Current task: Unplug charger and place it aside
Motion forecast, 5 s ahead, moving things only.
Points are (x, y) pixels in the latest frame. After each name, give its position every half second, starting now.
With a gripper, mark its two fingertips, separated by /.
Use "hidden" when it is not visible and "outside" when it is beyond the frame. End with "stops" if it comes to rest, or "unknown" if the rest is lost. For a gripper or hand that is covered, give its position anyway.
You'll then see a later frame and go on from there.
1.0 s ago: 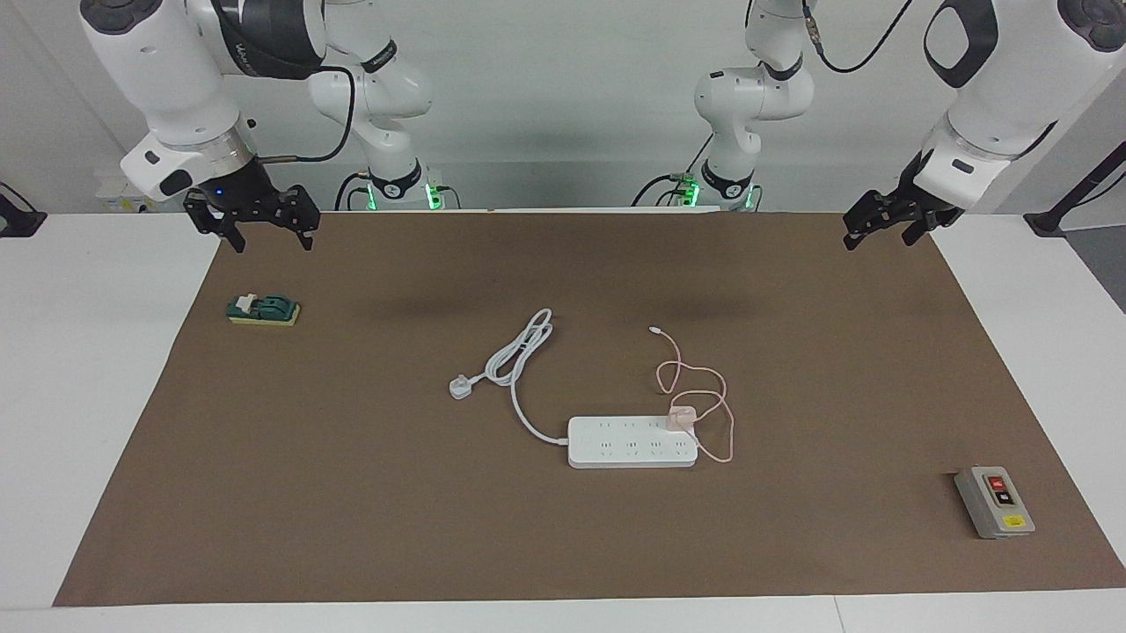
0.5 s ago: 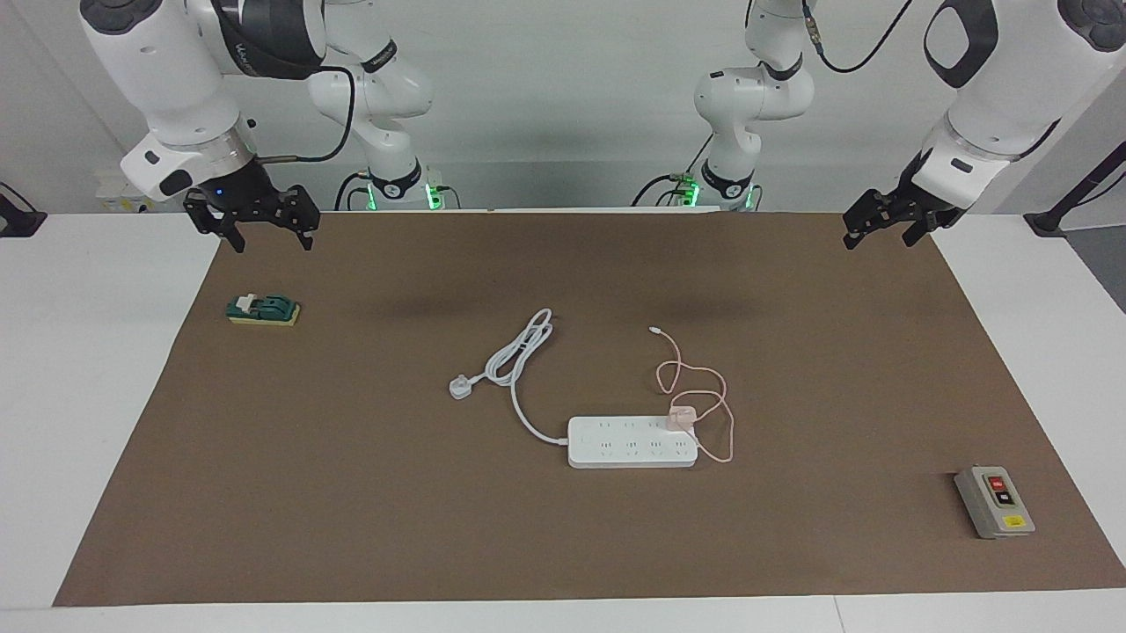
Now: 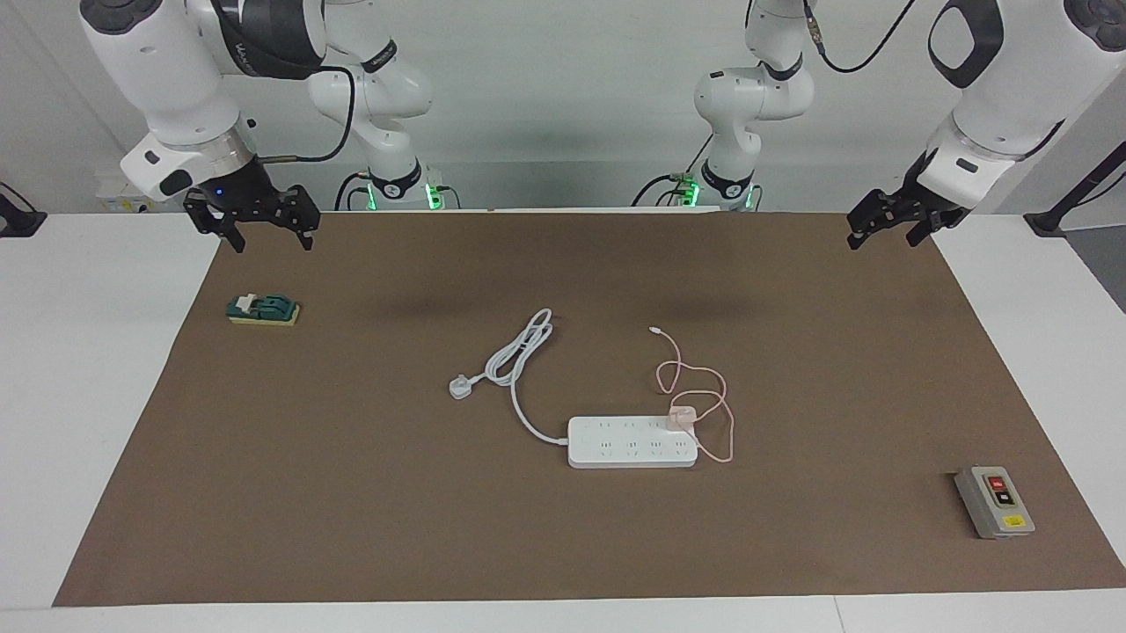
robot's left gripper: (857, 246)/(909, 239) (838, 273)/(879, 250) (788, 353)/(796, 309) (735, 397)/(722, 348) (729, 418)/(709, 370) (725, 431)/(704, 385) (718, 434)/(698, 389) (698, 434)/(681, 389) (690, 433)/(675, 393) (685, 427)/(680, 412) (685, 427)/(680, 412)
robot's right gripper: (244, 247)/(307, 245) (244, 247)/(307, 245) (244, 247)/(307, 245) (244, 247)/(307, 245) (245, 248)/(307, 245) (267, 247)/(328, 246) (400, 266)/(449, 282) (498, 304)/(535, 332) (562, 355)/(585, 394) (582, 385)/(597, 429) (587, 409)/(601, 454)

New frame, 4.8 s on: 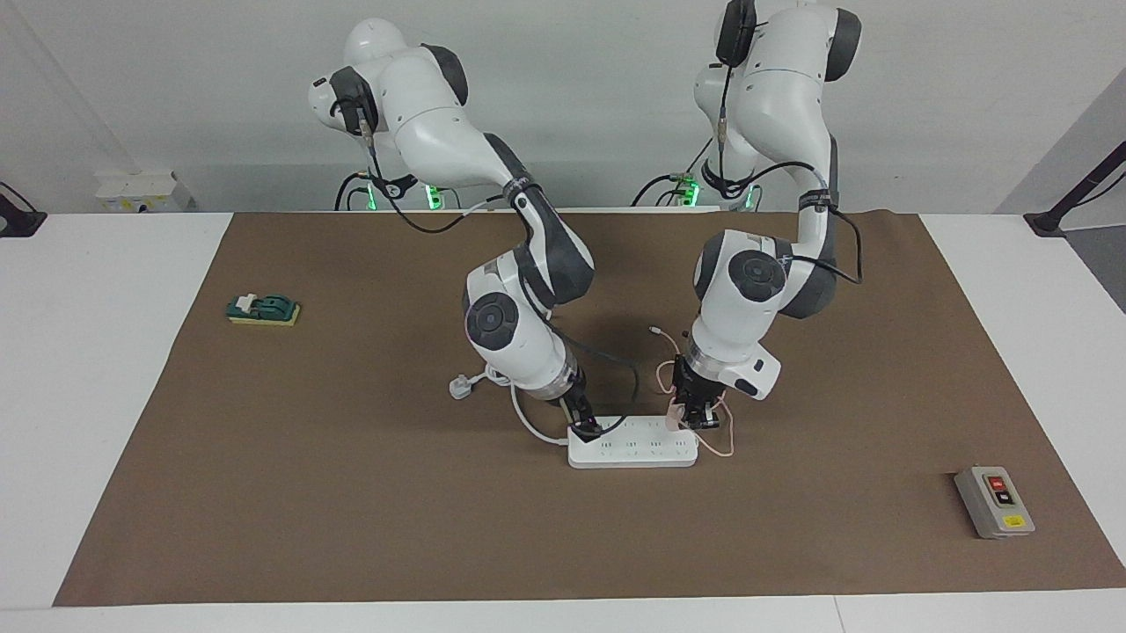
pink charger with cable: (677, 417) (677, 417) (677, 417) (678, 414) (758, 388) (884, 350) (930, 333) (886, 341) (878, 348) stops
robot's left gripper: (685, 427)/(680, 412) (685, 427)/(680, 412) (685, 427)/(680, 412) (685, 427)/(680, 411) (776, 407)/(769, 390) (897, 357)/(891, 340) (961, 333)/(961, 319) (913, 332)/(919, 306) (917, 315)/(942, 285) (881, 268)/(924, 250) (860, 236)/(910, 225)
robot's right gripper: (586, 403)/(600, 447) (584, 418)/(598, 463) (585, 421)/(597, 465) (585, 422)/(597, 466) (586, 422)/(597, 466) (586, 421)/(598, 466) (569, 401)/(583, 448) (477, 356)/(504, 398) (327, 309)/(380, 325) (237, 295)/(306, 292) (222, 256)/(291, 250)

